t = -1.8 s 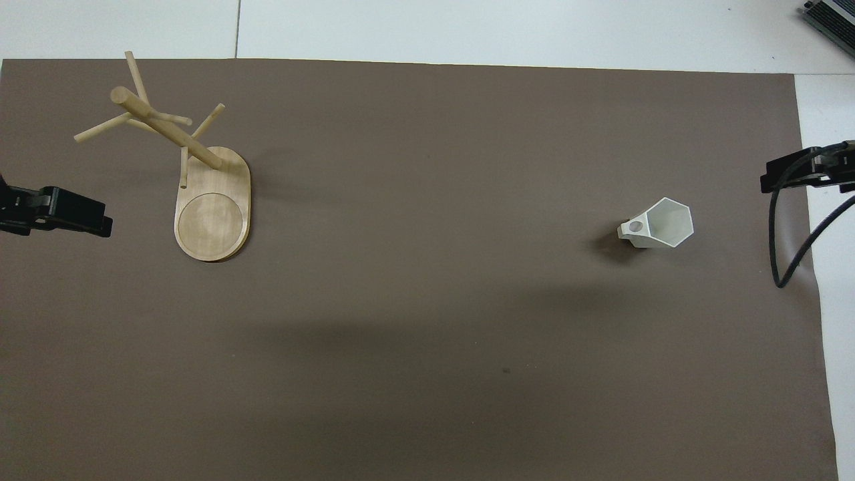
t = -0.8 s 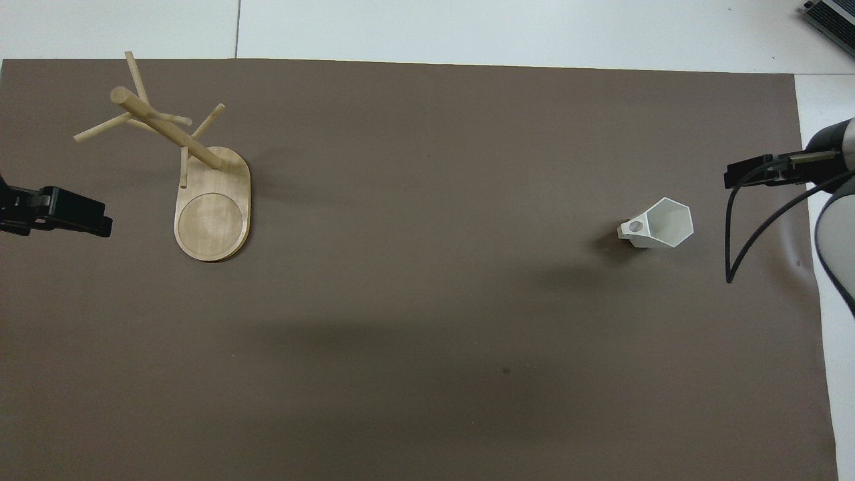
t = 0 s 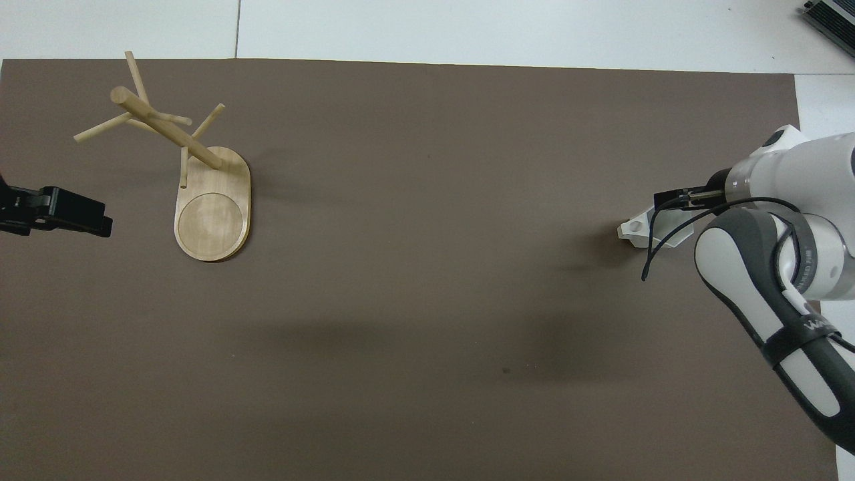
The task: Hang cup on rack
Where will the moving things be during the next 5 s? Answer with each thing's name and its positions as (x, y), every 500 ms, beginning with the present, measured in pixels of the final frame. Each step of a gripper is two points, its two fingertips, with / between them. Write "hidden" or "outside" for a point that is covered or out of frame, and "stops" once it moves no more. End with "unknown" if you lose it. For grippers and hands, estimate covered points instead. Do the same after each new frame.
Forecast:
white hexagonal cup: (659, 224) (659, 224) (661, 223) (667, 219) (663, 197) (601, 177) (442, 181) (338, 184) (281, 179) (267, 173) (256, 175)
robot's left gripper: (100, 226)/(23, 224) (100, 226)/(22, 225) (100, 226)/(22, 225) (100, 226)/(22, 225) (100, 226)/(22, 225) (99, 226)/(22, 225) (99, 226)/(22, 225) (100, 226)/(23, 225) (108, 239)/(31, 235) (118, 249)/(63, 208) (134, 259)/(110, 194)
robot's right gripper: (706, 201)/(657, 204) (708, 210)/(660, 213) (698, 218)/(675, 220) (686, 219)/(685, 219) (689, 190)/(687, 190) (632, 172)/(630, 172) (476, 188)/(474, 188) (381, 193)/(379, 192) (323, 198)/(321, 197) (305, 193)/(303, 191) (303, 196)/(301, 194)

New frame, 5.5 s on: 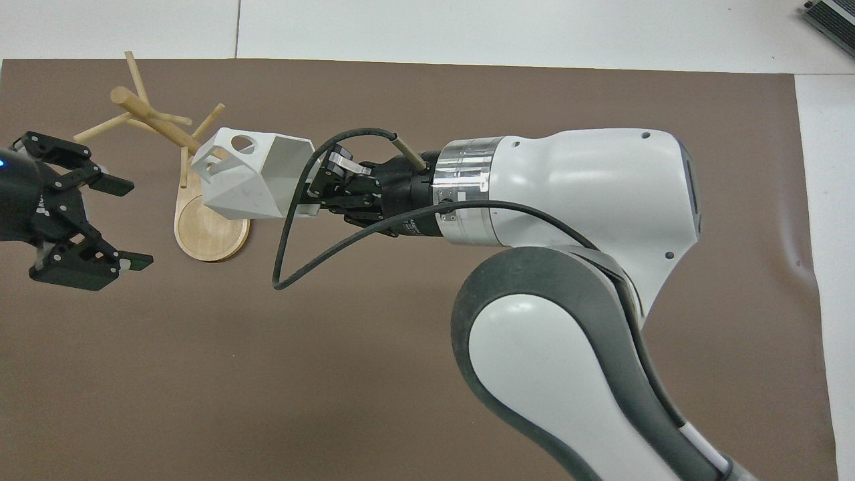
white hexagonal cup: (256, 175) (249, 182) (239, 193) (232, 201) stops
robot's left gripper: (141, 259)/(123, 190) (168, 245)/(154, 174) (189, 244)/(171, 173) (208, 244)/(193, 170) (215, 261)/(205, 187) (217, 248)/(207, 190) (216, 251)/(204, 194) (215, 253)/(202, 197) stops
robot's right gripper: (302, 196)/(300, 195) (294, 203)/(292, 202) (289, 208)/(287, 207) (276, 220)/(274, 218) stops

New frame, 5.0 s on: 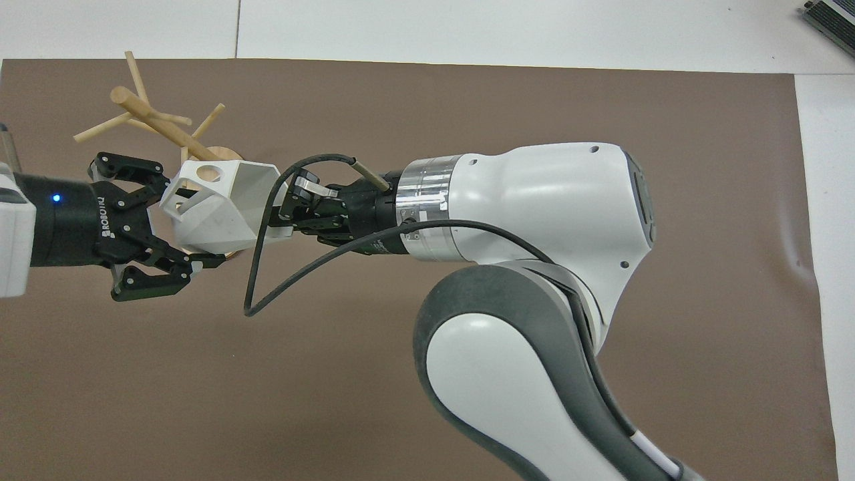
white hexagonal cup: (228, 206) (252, 211) (247, 206) (248, 200) (241, 182) (232, 157) (225, 139) (217, 127) (210, 123) (196, 128) (191, 129)
robot's left gripper: (216, 255)/(201, 200) (242, 265)/(223, 212) (238, 263)/(215, 214) (242, 258)/(206, 221) (247, 242)/(201, 219) (244, 213)/(200, 196) (232, 183)/(190, 173) (234, 168)/(194, 163) (229, 163)/(190, 162) (220, 162)/(180, 168) (206, 170)/(160, 175)
robot's right gripper: (275, 219)/(273, 218) (300, 229)/(259, 201) (349, 213)/(290, 182) (482, 179)/(433, 143) (699, 194)/(630, 184) (784, 200)/(712, 198) (801, 220)/(729, 217) (803, 237)/(730, 234) stops

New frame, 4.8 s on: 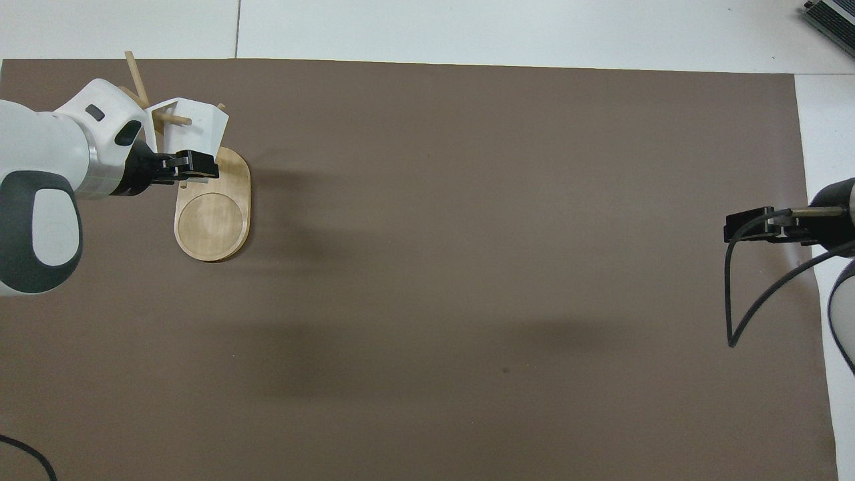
robot's left gripper: (213, 169)/(173, 175) (200, 170)/(145, 176) (147, 206)/(83, 206) (104, 208)/(29, 205) (106, 212)/(32, 205) (109, 209)/(34, 201) (100, 222)/(22, 213) (100, 226)/(23, 217) stops

